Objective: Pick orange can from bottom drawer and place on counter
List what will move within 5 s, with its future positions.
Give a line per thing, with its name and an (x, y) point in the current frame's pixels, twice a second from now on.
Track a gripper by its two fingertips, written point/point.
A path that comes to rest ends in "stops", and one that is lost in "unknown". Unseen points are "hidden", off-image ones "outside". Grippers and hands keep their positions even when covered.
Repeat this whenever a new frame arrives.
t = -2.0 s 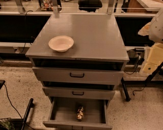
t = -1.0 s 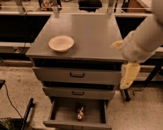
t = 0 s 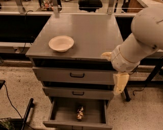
robot gripper: (101, 56)/(115, 94) (95, 67)/(111, 103) (93, 69)/(110, 105) (89, 77)/(109, 108) (84, 86)/(108, 112) (79, 92)/(104, 114) (74, 97)/(99, 116) (73, 100)/(98, 115) (73, 103)/(97, 116) (73, 107)/(97, 117) (74, 109)/(98, 119)

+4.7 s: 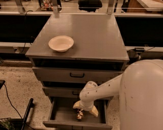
robot gripper: (73, 108)/(97, 117) (75, 110)/(98, 120) (77, 110)/(98, 121) (77, 109)/(96, 121) (74, 110)/(93, 120) (71, 111)/(91, 119) (69, 112)/(89, 119) (69, 113)/(88, 119) (69, 113)/(87, 118) (69, 114)/(86, 118) (71, 115)/(84, 118)

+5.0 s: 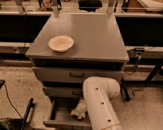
orange can: (80, 113) (78, 113) (78, 113) (79, 113) (83, 114) (85, 112) (84, 110) (82, 109) (79, 105) (76, 100) (74, 92)
robot gripper: (71, 115)/(84, 118) (72, 115)/(82, 117) (73, 115)/(81, 116) (74, 116)/(80, 115) (78, 117)/(82, 116) (80, 115)/(82, 114) (79, 113)/(81, 111) (77, 113)/(78, 111) (73, 110)/(75, 108) (71, 106)/(72, 103) (68, 99)/(70, 95)

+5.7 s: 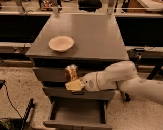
orange can: (72, 78) (76, 66) (79, 59) (82, 53) (85, 46) (88, 40) (90, 37) (92, 34) (94, 31) stops
robot gripper: (66, 87)/(67, 83) (69, 74)/(71, 70) (72, 66)/(74, 63) (75, 59)/(76, 57) (77, 53)/(79, 51) (80, 47)/(82, 45) (83, 43)/(85, 41) (84, 39)/(87, 40) (86, 35)/(90, 39) (85, 34)/(91, 41) (85, 32)/(92, 43)

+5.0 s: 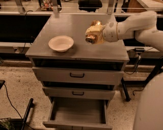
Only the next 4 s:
orange can: (94, 32) (93, 37) (93, 40) (92, 39) (90, 39) (89, 41) (90, 42) (90, 42) (87, 42)
robot gripper: (85, 32)/(92, 43) (85, 37)/(91, 47) (85, 40)/(92, 51) (84, 39)/(91, 50) (82, 38)/(90, 50) (82, 29)/(93, 53) (82, 27)/(93, 53) (86, 26)/(95, 51) (94, 21)/(102, 51)

